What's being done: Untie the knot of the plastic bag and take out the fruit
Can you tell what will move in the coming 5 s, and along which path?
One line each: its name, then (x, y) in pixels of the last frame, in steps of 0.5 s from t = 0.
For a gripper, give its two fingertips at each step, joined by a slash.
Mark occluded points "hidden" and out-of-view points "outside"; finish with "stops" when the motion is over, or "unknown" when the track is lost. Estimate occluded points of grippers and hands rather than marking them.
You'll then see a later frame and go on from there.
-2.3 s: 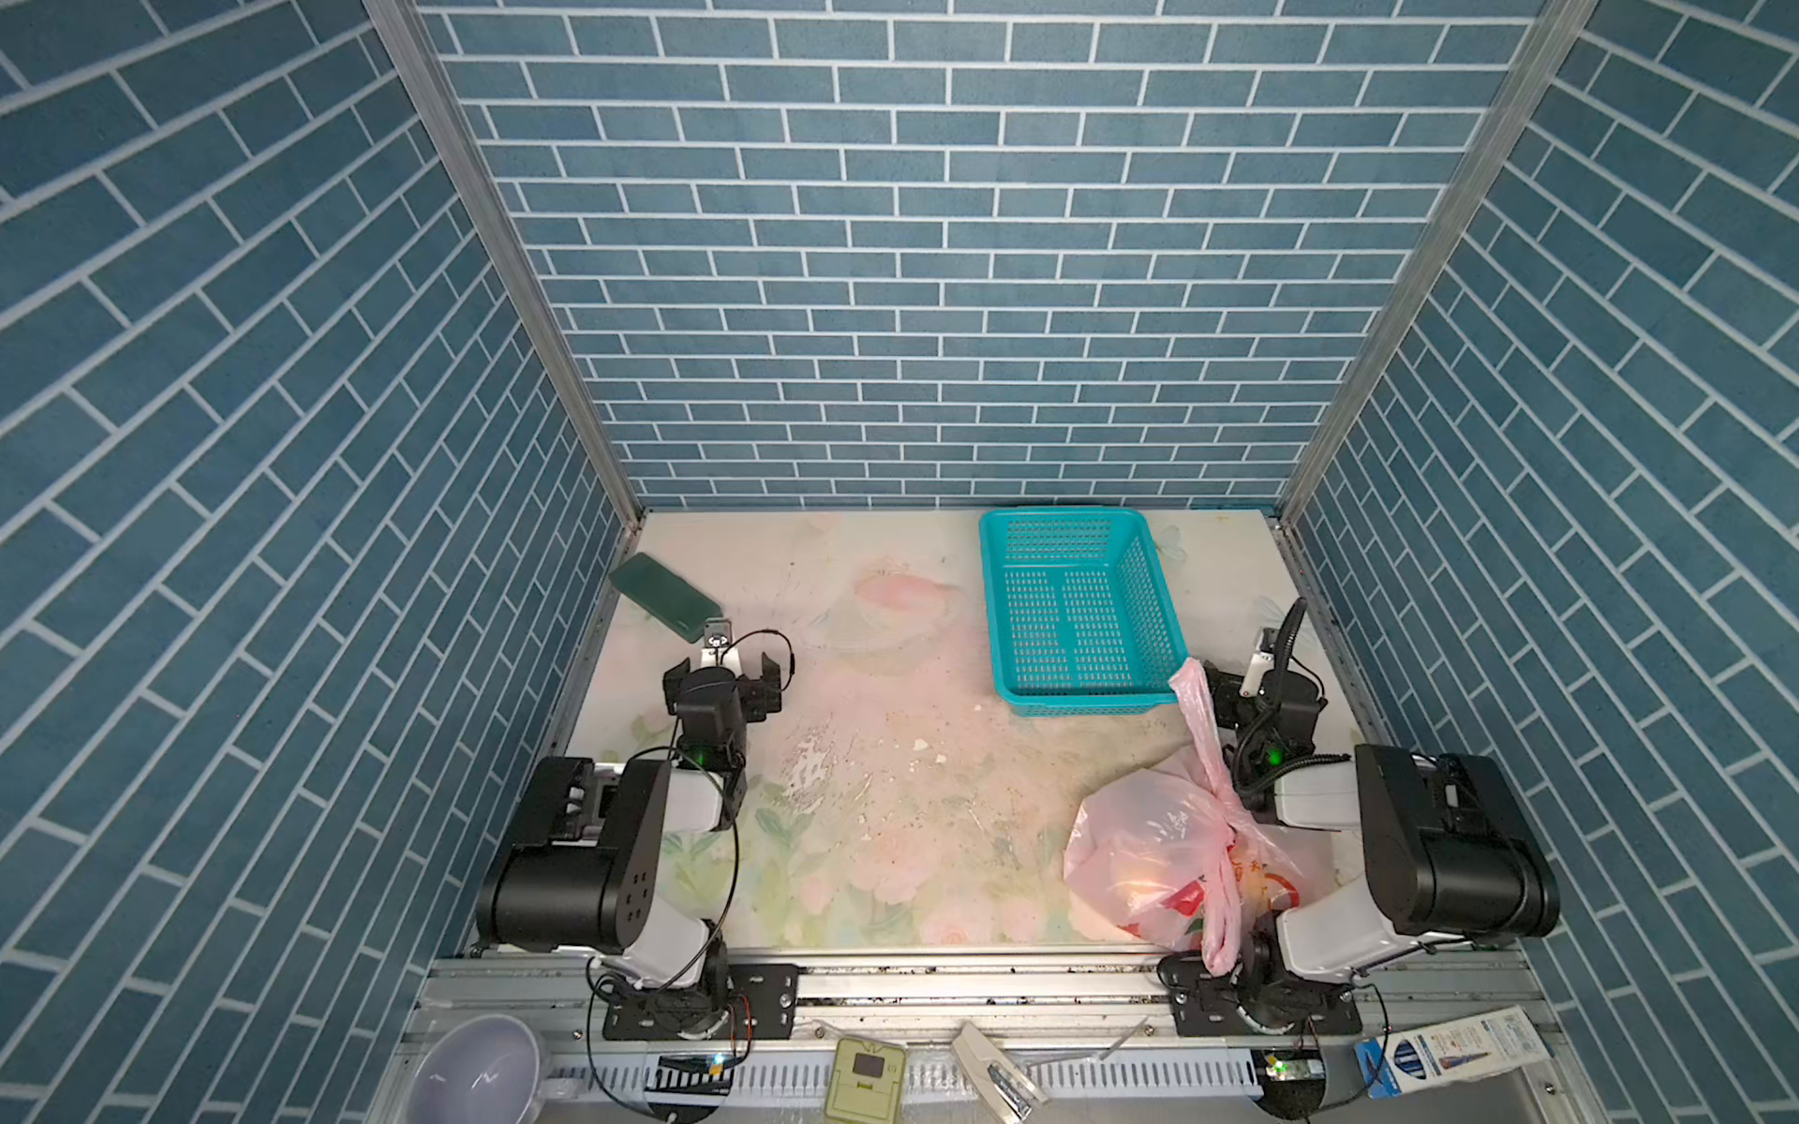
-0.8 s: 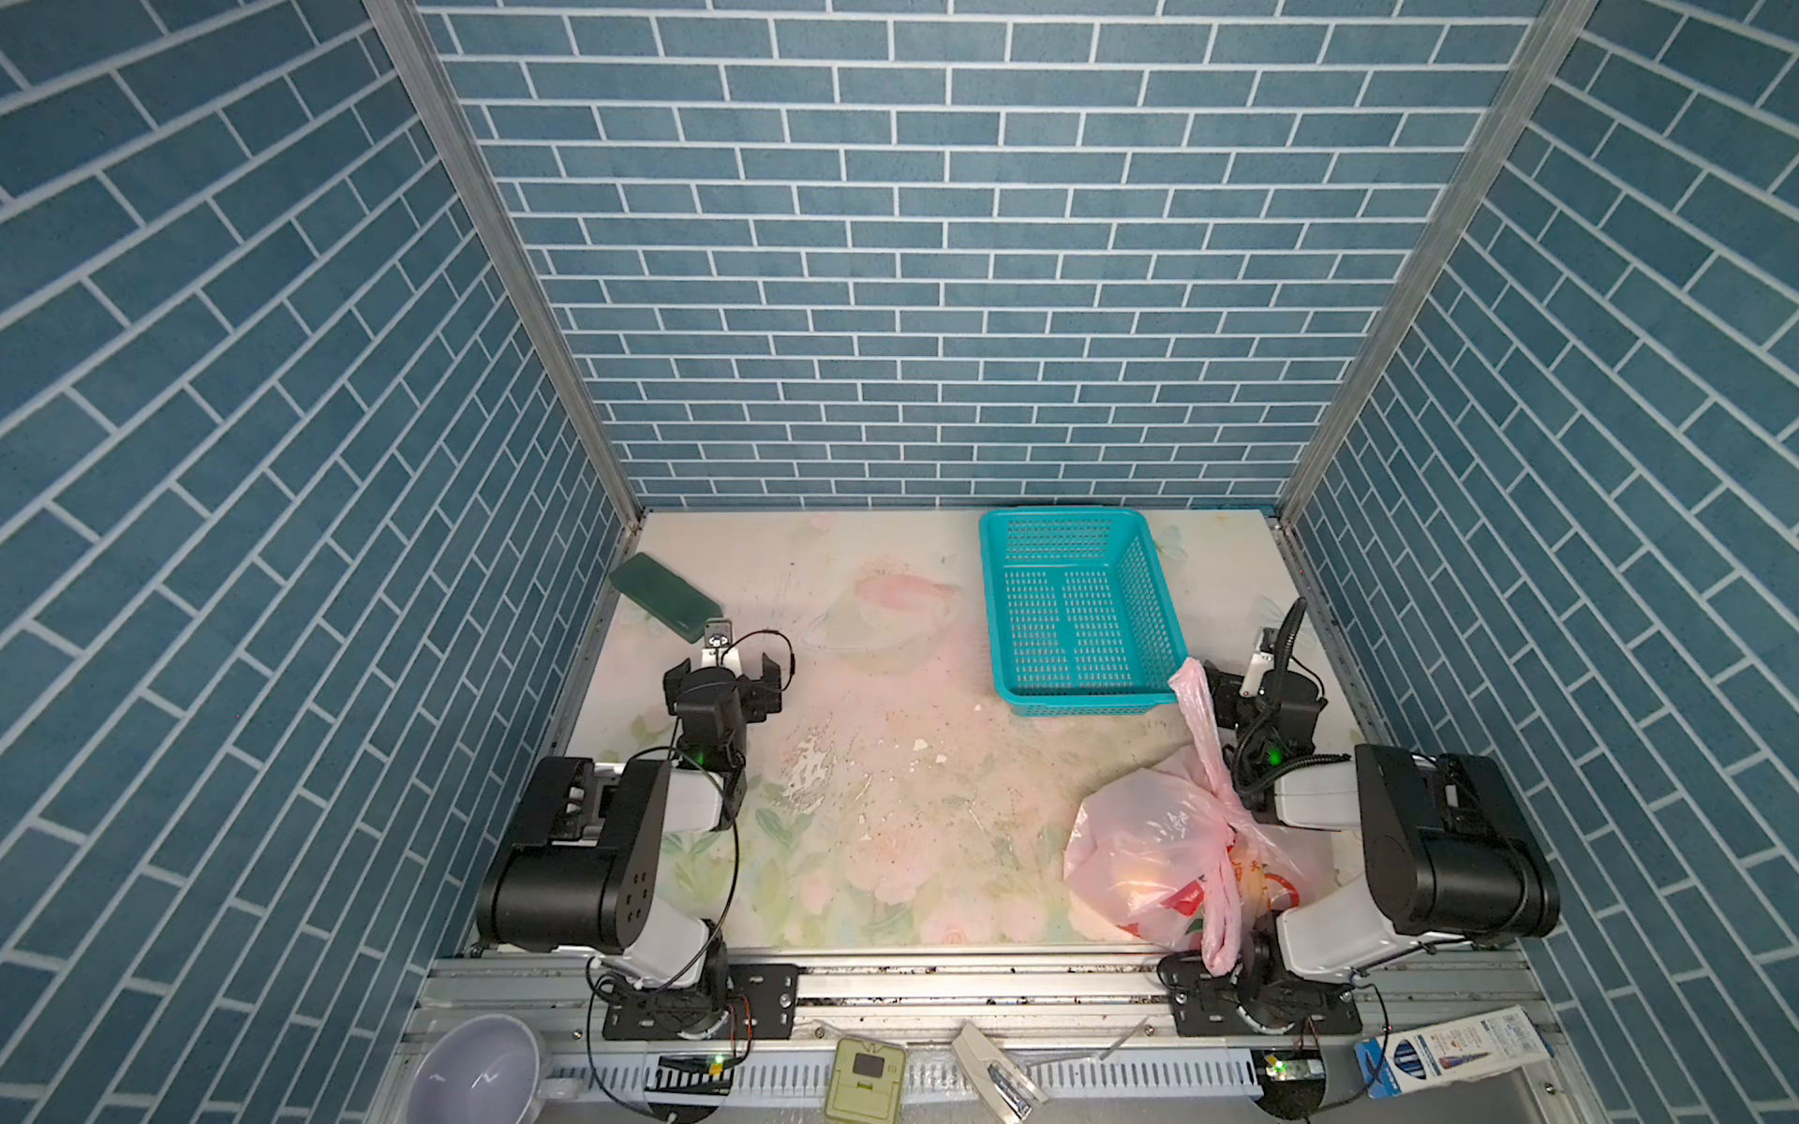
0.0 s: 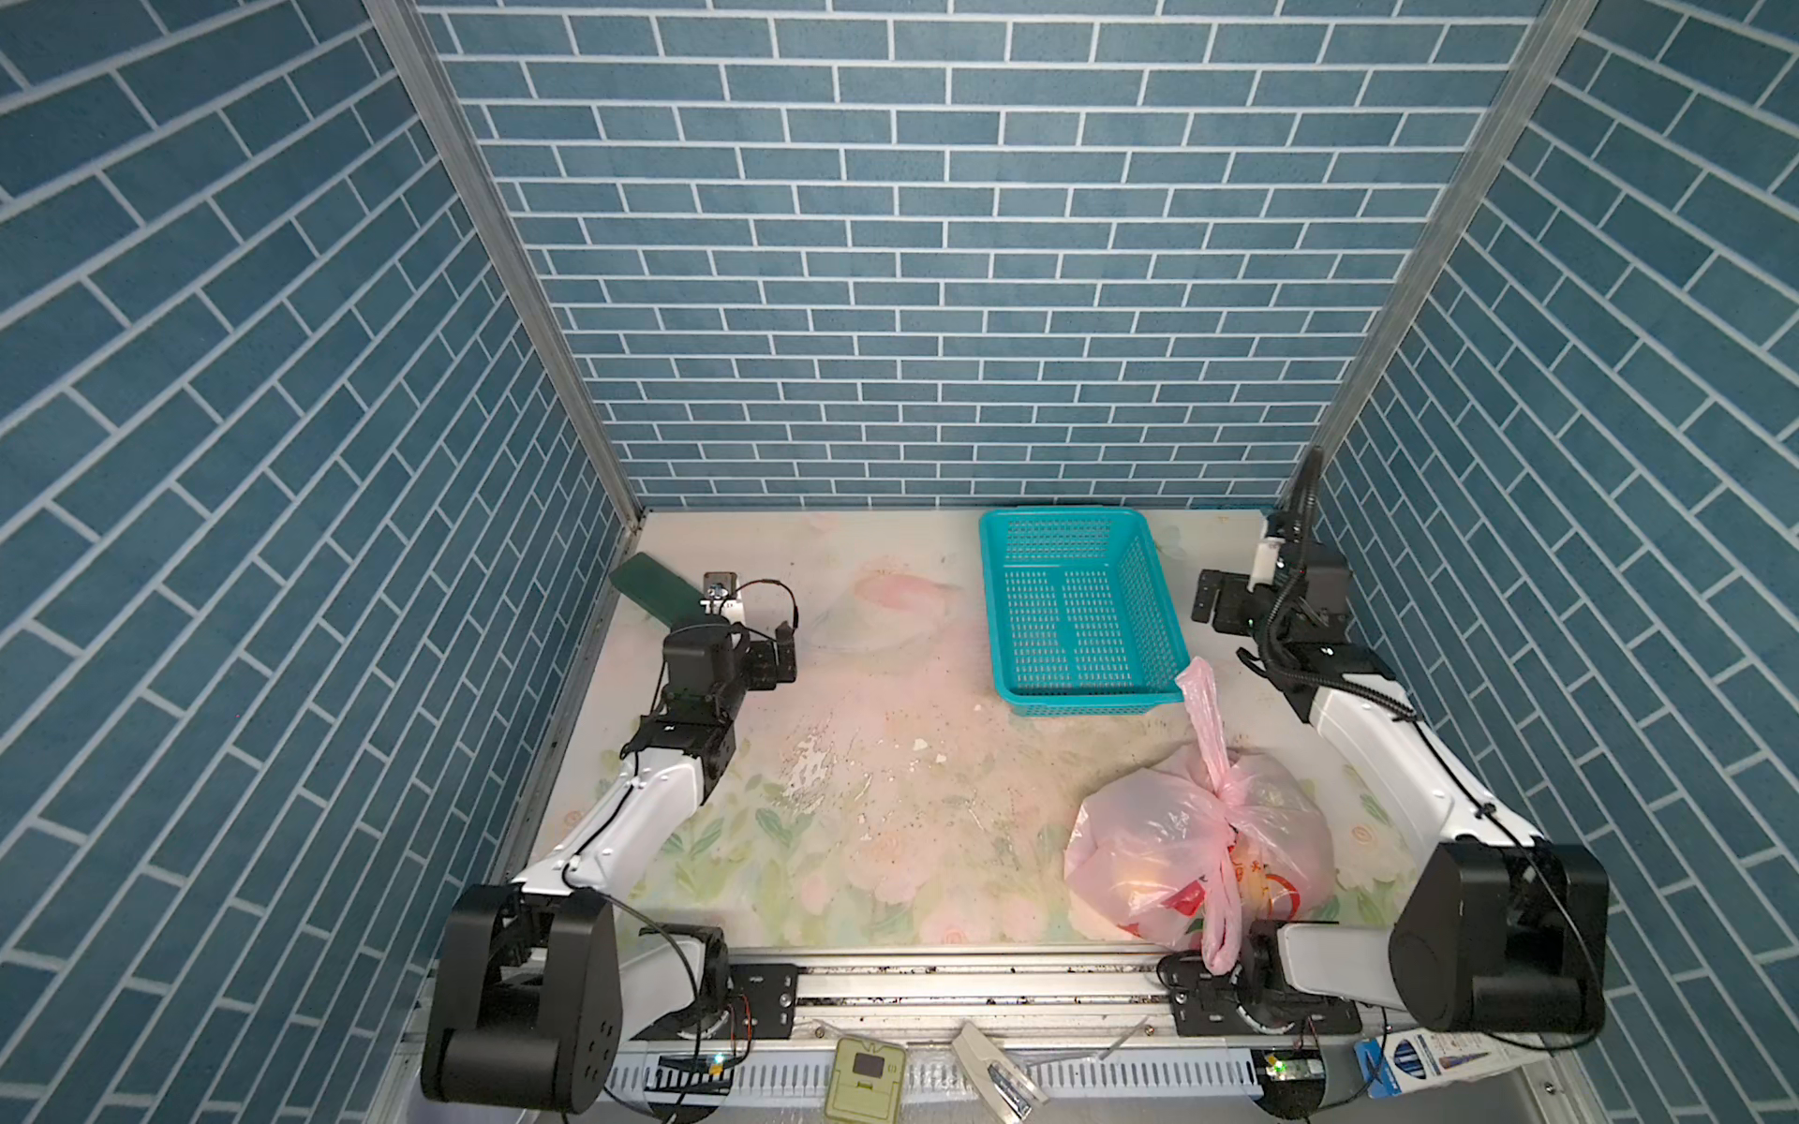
teal plastic basket: (1082, 610) (1087, 612) (1093, 612) (1099, 611) (1105, 610) (1133, 596) (1196, 584) (1241, 580) stops
robot's left gripper: (714, 626)/(786, 625) (768, 646)/(836, 646) (764, 654)/(833, 653) (769, 663)/(836, 663) (785, 670)/(850, 670) (799, 657)/(862, 658) (802, 653)/(866, 655) (806, 654)/(870, 656) (811, 645)/(875, 647) stops
robot's right gripper: (1202, 579)/(1276, 588) (1153, 624)/(1222, 621) (1189, 622)/(1259, 614) (1074, 581)/(1135, 564) (1002, 641)/(1038, 626) (1044, 623)/(1053, 620) (1121, 600)/(1130, 598) (1155, 585)/(1164, 583) (1131, 592)/(1178, 584) (1132, 653)/(1191, 651) (1185, 773)/(1252, 785)

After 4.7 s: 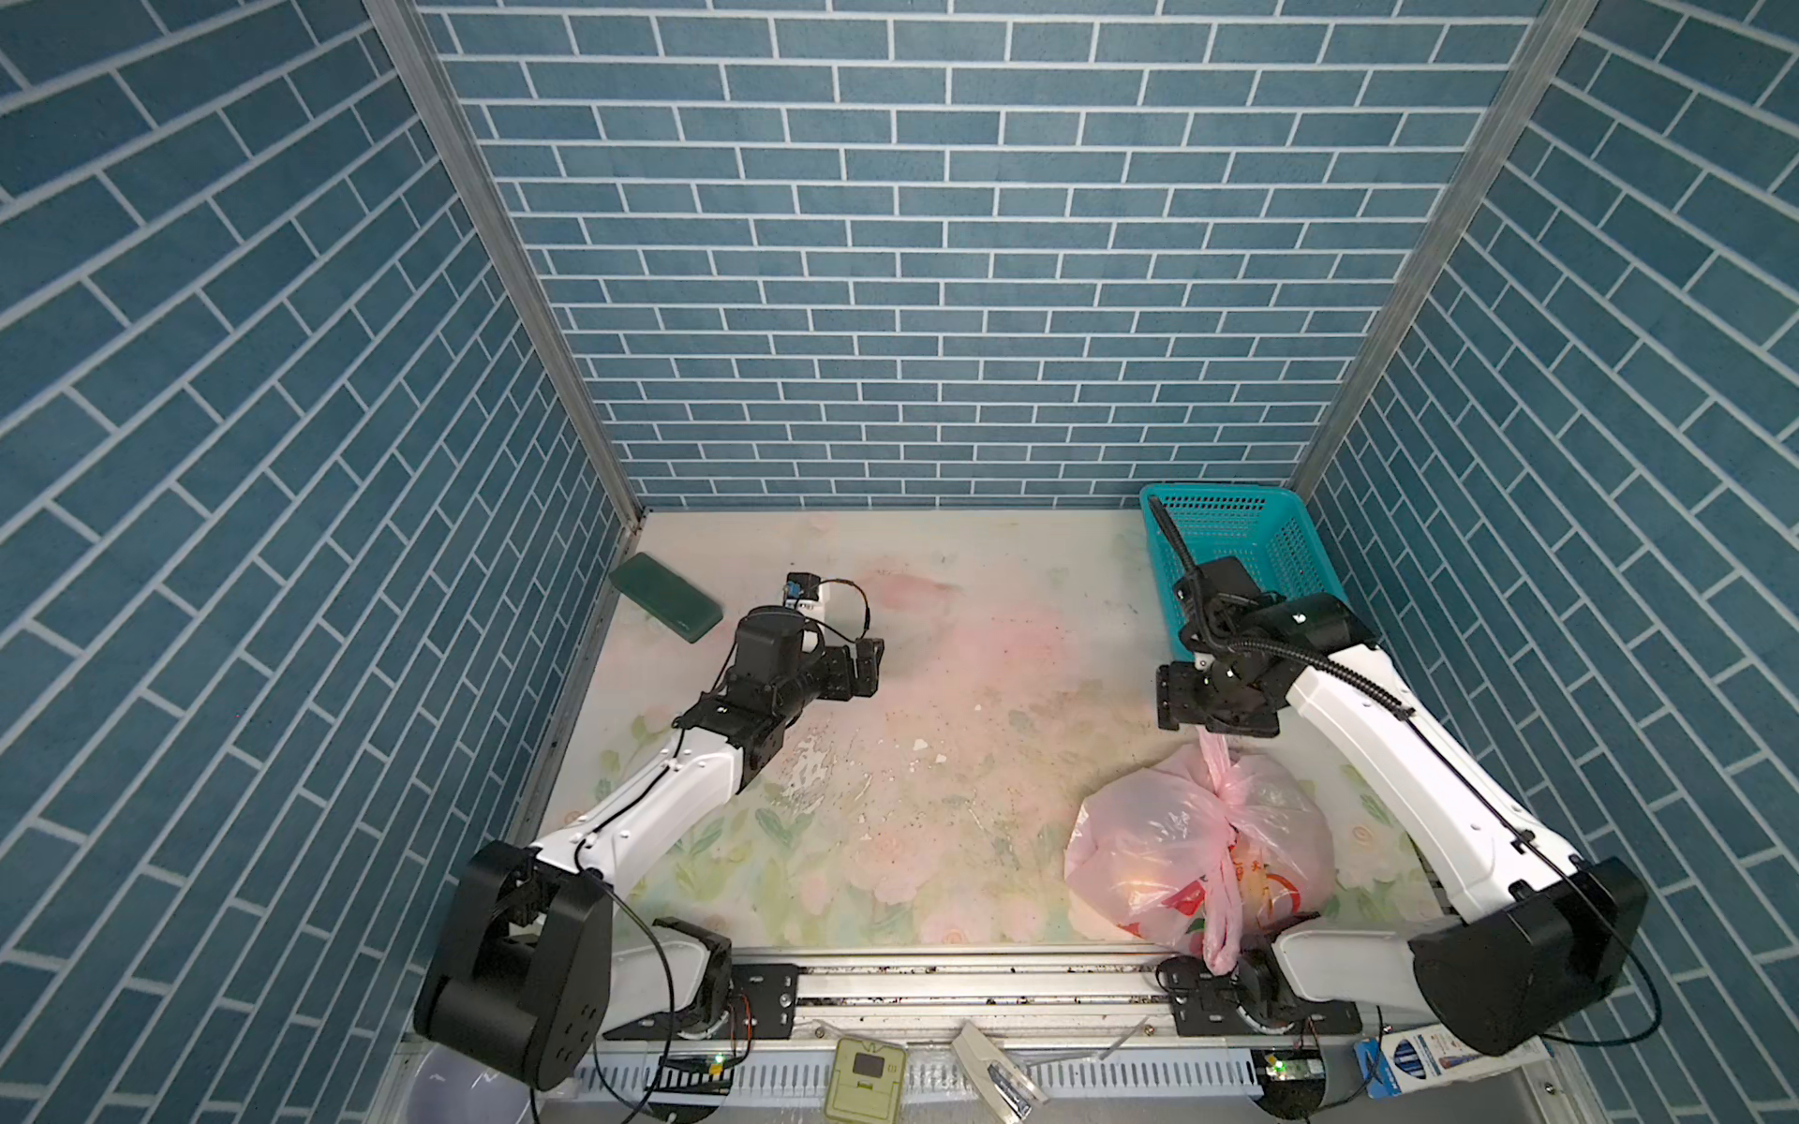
pink plastic bag of fruit: (1197, 843) (1197, 849) (1186, 851) (1087, 788) (961, 722) stops
robot's left gripper: (819, 641)/(883, 645) (821, 649)/(885, 654) (814, 649)/(879, 655) (804, 658)/(870, 664) (786, 668)/(855, 674) (837, 660)/(904, 676) (908, 674)/(957, 691) (932, 701)/(939, 704) (936, 697)/(937, 697) (937, 691)/(938, 692) (925, 701)/(926, 702)
robot's right gripper: (1163, 715)/(1225, 720) (1188, 793)/(1253, 808) (1185, 806)/(1186, 806) (1078, 737)/(1079, 737) (946, 672)/(947, 672) (942, 642)/(983, 638) (999, 633)/(1042, 624) (982, 654)/(1017, 636) (952, 685)/(975, 655) (958, 673)/(961, 670) (984, 670)/(984, 669)

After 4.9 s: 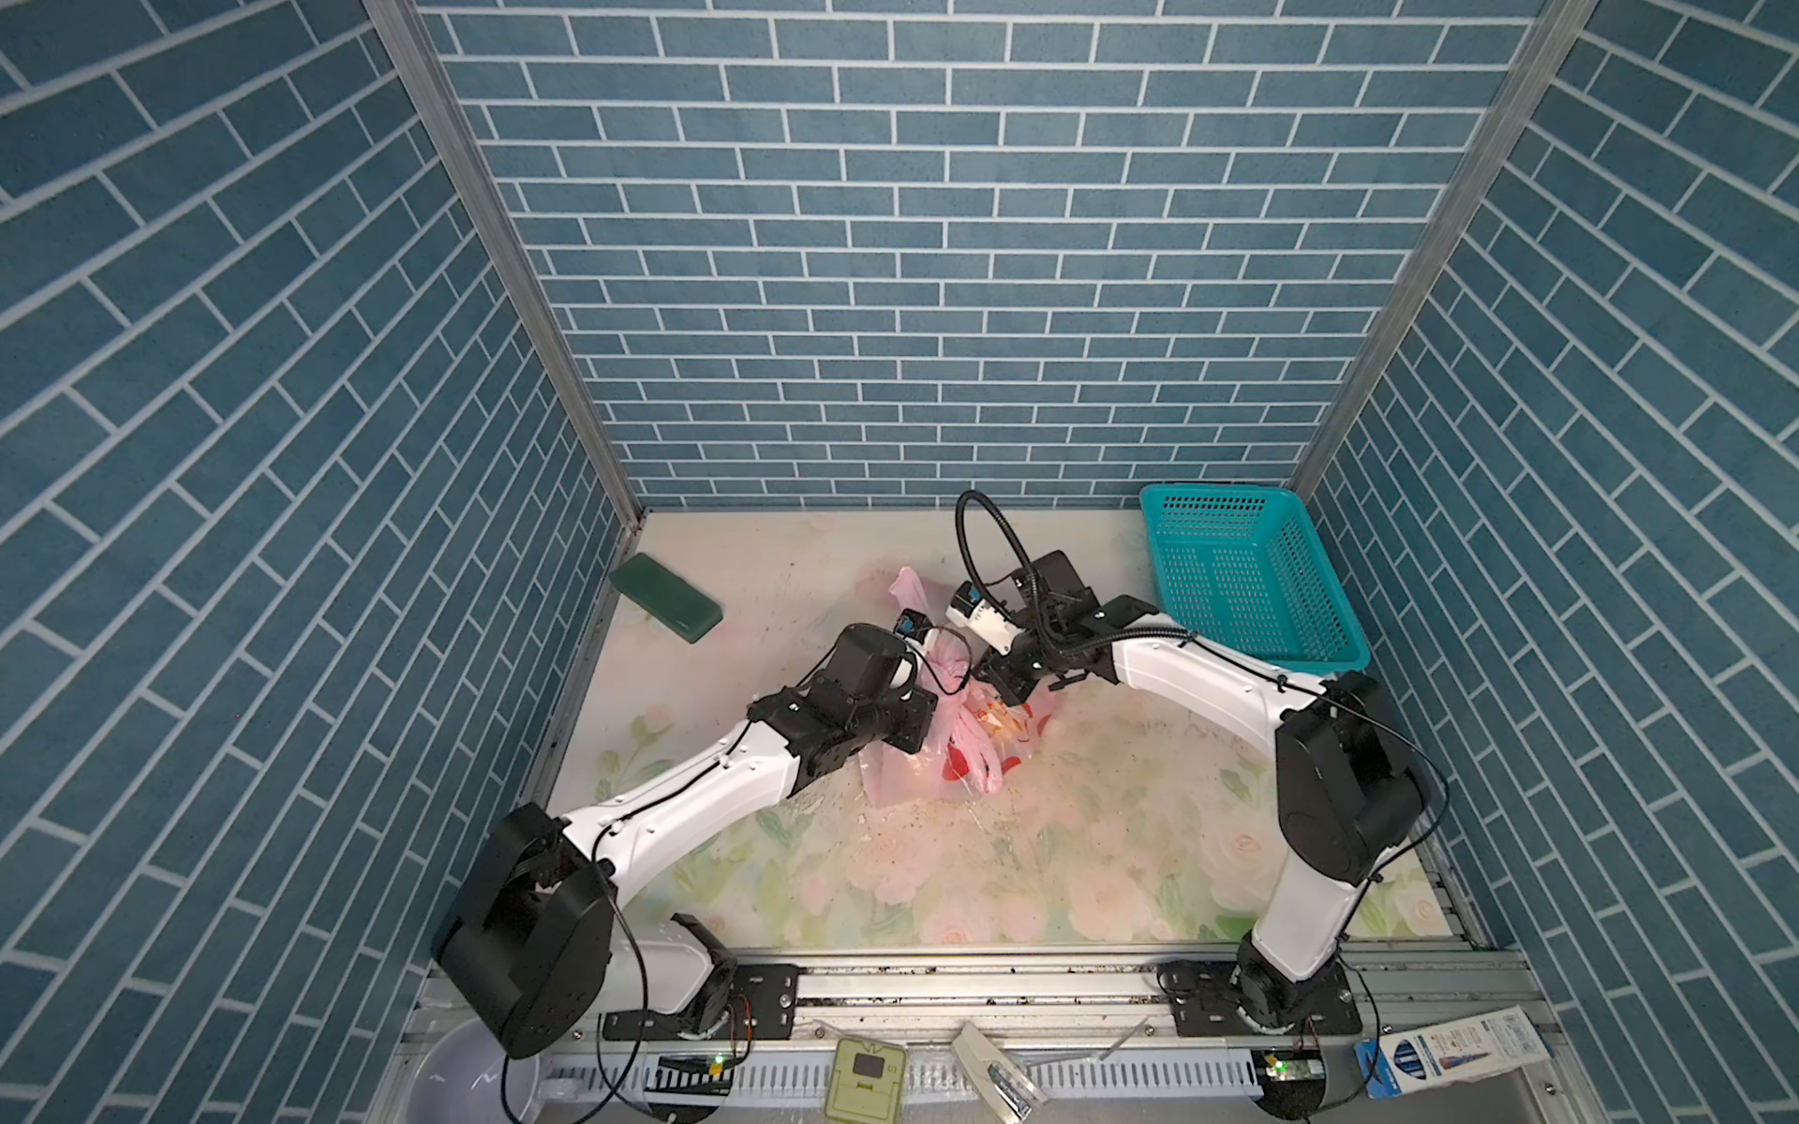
pink plastic bag of fruit: (953, 722) (976, 729) (989, 732) (987, 731) (992, 728) (1011, 723) (1015, 727) (1026, 723) (1025, 735) (1021, 751) (1016, 767)
robot's left gripper: (928, 700)/(929, 701) (909, 706)/(911, 706) (890, 712)/(891, 712) (902, 692)/(903, 692) (903, 688)/(904, 688) (884, 693)/(885, 693) (859, 670)/(915, 701) (979, 654)/(1036, 709) (1016, 660)/(1023, 667) (935, 677)/(936, 677) (898, 745)/(899, 746)
robot's right gripper: (974, 674)/(975, 673) (1034, 681)/(1035, 680) (1104, 709)/(1105, 709) (1054, 686)/(1090, 660) (1040, 673)/(1041, 672) (1120, 649)/(1122, 648) (1125, 668)/(1126, 667) (1118, 662)/(1119, 662) (1120, 660)/(1122, 660) (1131, 678)/(1132, 678) (1117, 788)/(1118, 788)

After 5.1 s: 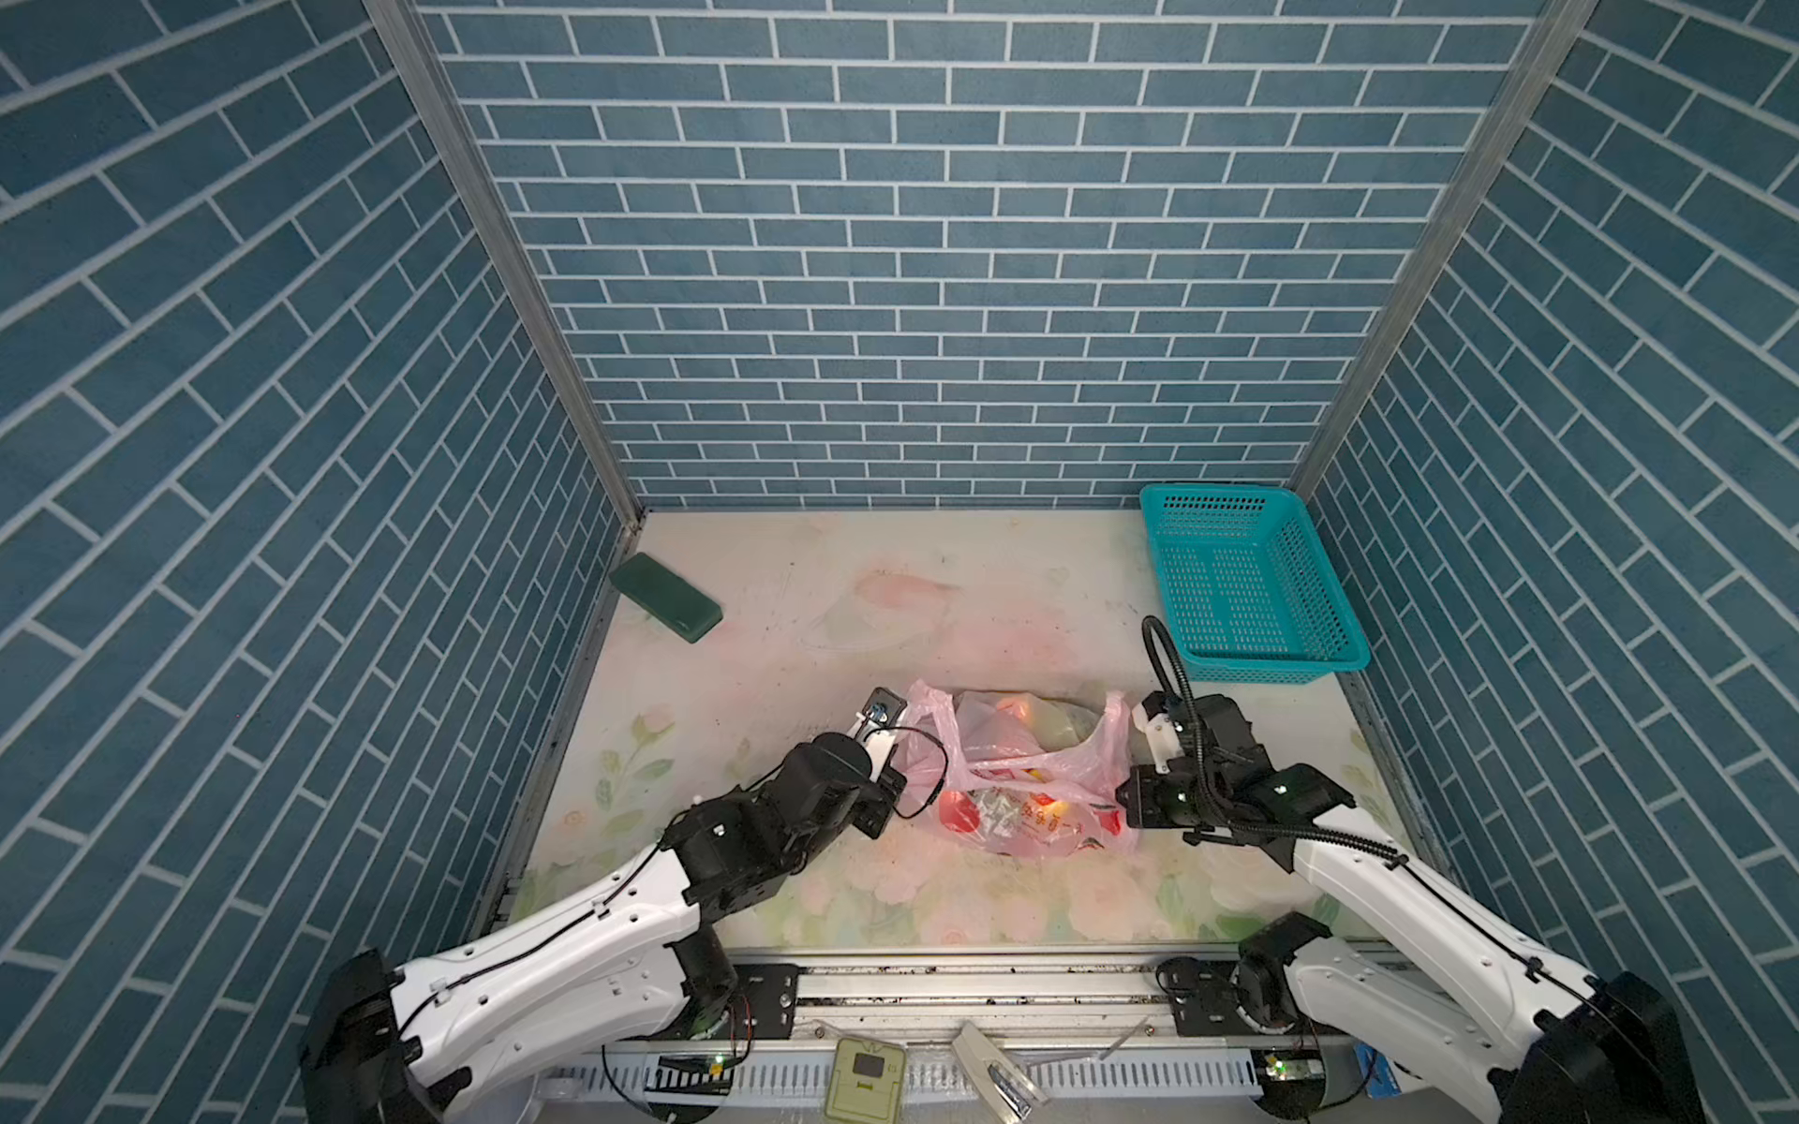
pink plastic bag of fruit: (1015, 770) (1029, 764) (1020, 764) (1015, 762) (1012, 759) (1041, 753) (1048, 753) (1068, 746) (1029, 733) stops
robot's left gripper: (895, 749)/(896, 750) (915, 698)/(916, 698) (923, 693)/(924, 694) (925, 686)/(926, 686) (924, 679)/(925, 680) (882, 659)/(954, 707) (949, 673)/(1021, 722) (954, 647)/(1032, 674) (813, 701)/(892, 710) (846, 720)/(920, 752) (863, 655)/(937, 699)
robot's right gripper: (1118, 795)/(1119, 795) (1098, 668)/(1153, 652) (1015, 680)/(1056, 629) (1002, 747)/(1026, 695) (989, 724)/(989, 723) (1038, 648)/(1038, 647) (1060, 635)/(1061, 635) (1064, 628)/(1064, 628) (1077, 632)/(1078, 632) (1067, 632)/(1068, 631) (1060, 628)/(1061, 628)

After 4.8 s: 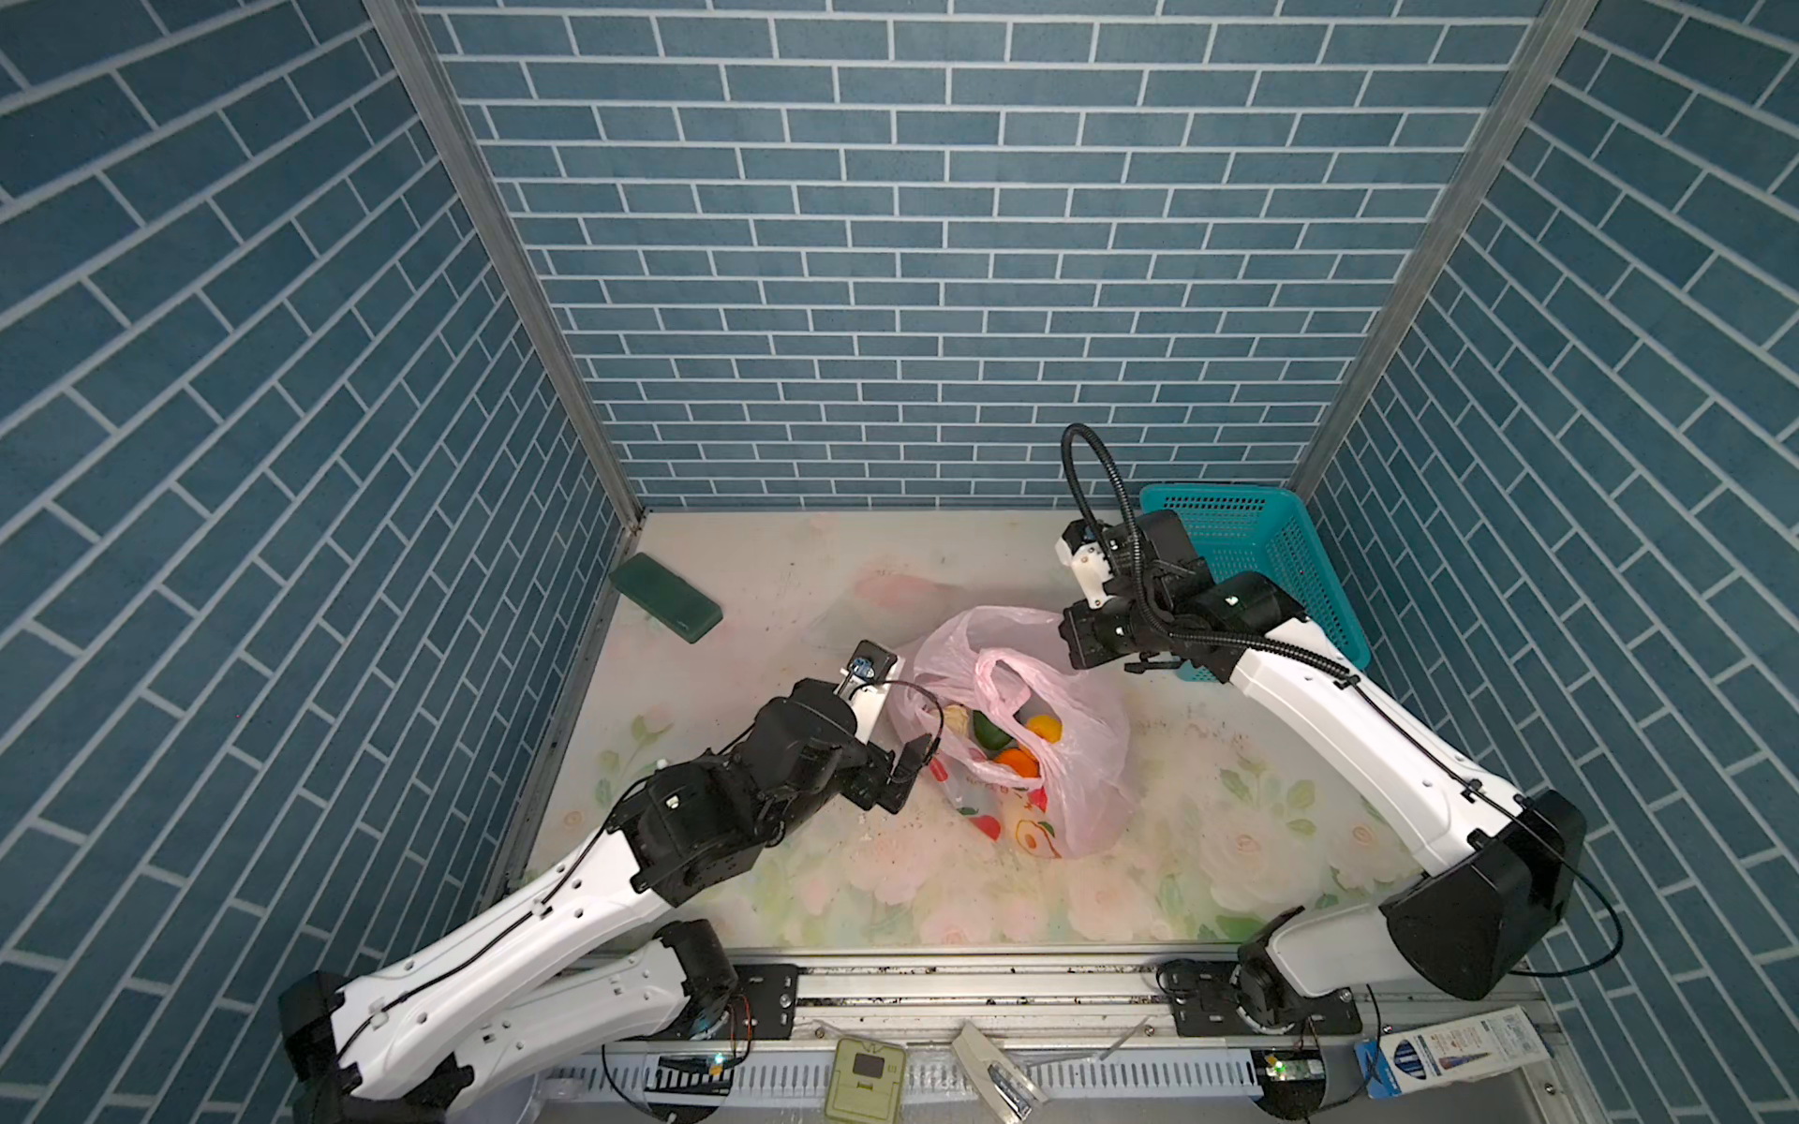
robot's left gripper: (856, 693)/(928, 740) (901, 628)/(970, 669) (920, 633)/(976, 668) (933, 660)/(935, 660) (916, 686)/(917, 686) (913, 693)/(914, 693) (904, 721)/(905, 722) (909, 736)/(911, 736) (917, 727)/(918, 727) (920, 711)/(920, 711) (911, 724)/(912, 724)
robot's right gripper: (1062, 630)/(1063, 630) (1059, 626)/(1061, 626) (1059, 627)/(1060, 627) (1057, 627)/(1058, 627) (1015, 611)/(1062, 591) (959, 706)/(1005, 691) (1063, 702)/(1127, 695) (1046, 694)/(1116, 682) (987, 707)/(1048, 696) (966, 794)/(1024, 778) (961, 812)/(1023, 799)

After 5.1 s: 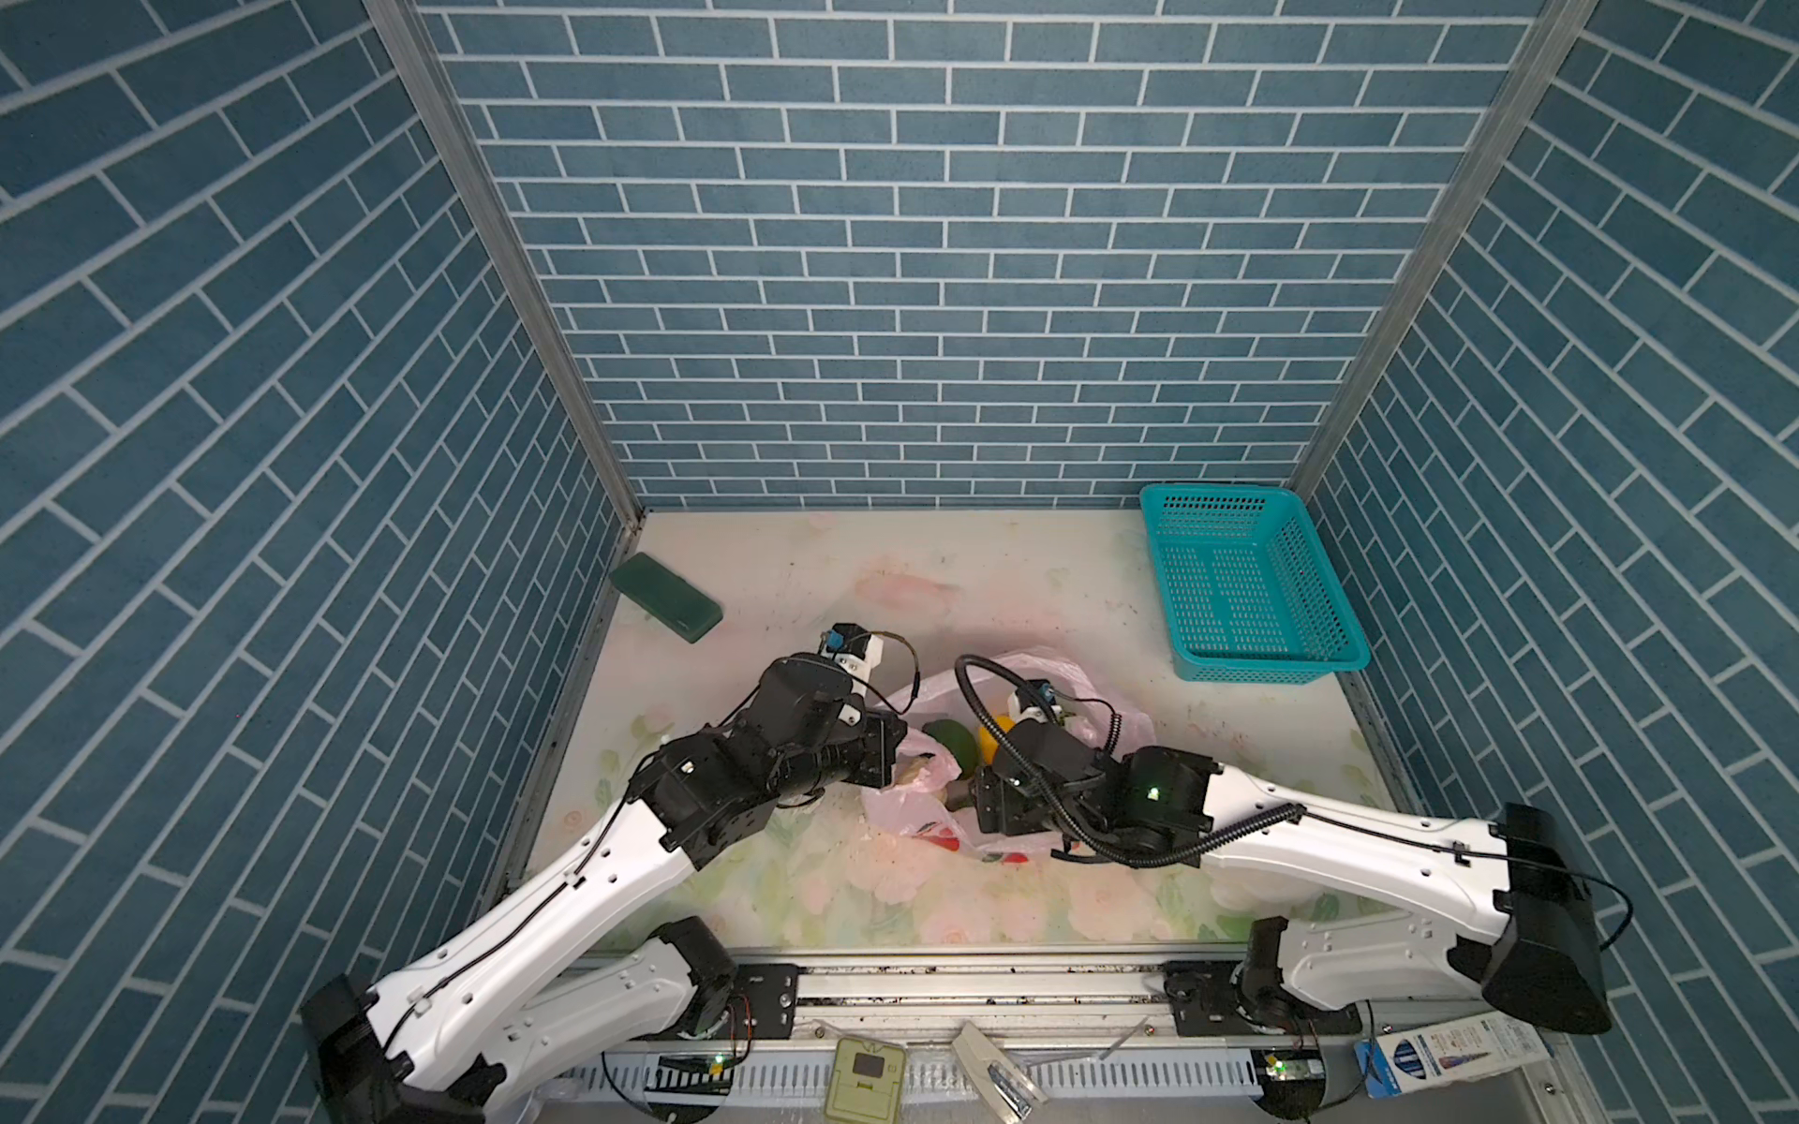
pink plastic bag of fruit: (1006, 756) (1001, 762) (1024, 725) (1026, 714) (1025, 788) (1015, 770) (1015, 776) stops
robot's left gripper: (906, 729)/(907, 729) (920, 734)/(921, 734) (912, 755)/(913, 756) (930, 735)/(931, 736) (905, 769)/(906, 769) (918, 779)/(919, 780) (926, 794)/(927, 794) (920, 814)/(921, 815) (925, 776)/(925, 777) (922, 797)/(923, 798) (920, 774)/(921, 774)
robot's right gripper: (970, 791)/(1031, 783) (961, 721)/(1021, 724) (1030, 664)/(1096, 672) (981, 774)/(1046, 764) (982, 873)/(1048, 861) (997, 796)/(1062, 802) (968, 809)/(1028, 812) (1005, 869)/(1068, 866) (983, 818)/(1045, 821) (959, 797)/(1020, 806) (974, 823)/(1034, 831)

